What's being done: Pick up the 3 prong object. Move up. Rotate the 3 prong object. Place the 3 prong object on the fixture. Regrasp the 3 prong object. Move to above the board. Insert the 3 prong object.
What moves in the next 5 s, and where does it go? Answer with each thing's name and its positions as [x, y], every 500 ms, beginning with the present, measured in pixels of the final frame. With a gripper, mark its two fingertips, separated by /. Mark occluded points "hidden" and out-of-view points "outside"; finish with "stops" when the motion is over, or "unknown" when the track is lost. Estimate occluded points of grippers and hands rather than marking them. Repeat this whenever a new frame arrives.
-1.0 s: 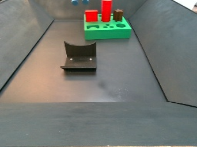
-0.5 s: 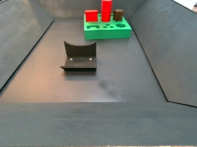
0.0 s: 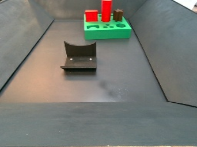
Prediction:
blue three-prong object: hidden hidden hidden [107, 0] [108, 1] [109, 4] [111, 7] [110, 9] [109, 10] [109, 11] [111, 12]
gripper: outside outside outside outside outside outside outside outside outside/[114, 1] [107, 0]/[114, 3] [108, 3]/[115, 5]

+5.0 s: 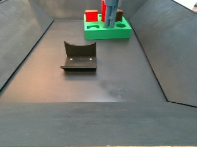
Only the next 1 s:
gripper: [108, 3]/[115, 5] [108, 4]/[115, 6] [106, 11]/[112, 13]

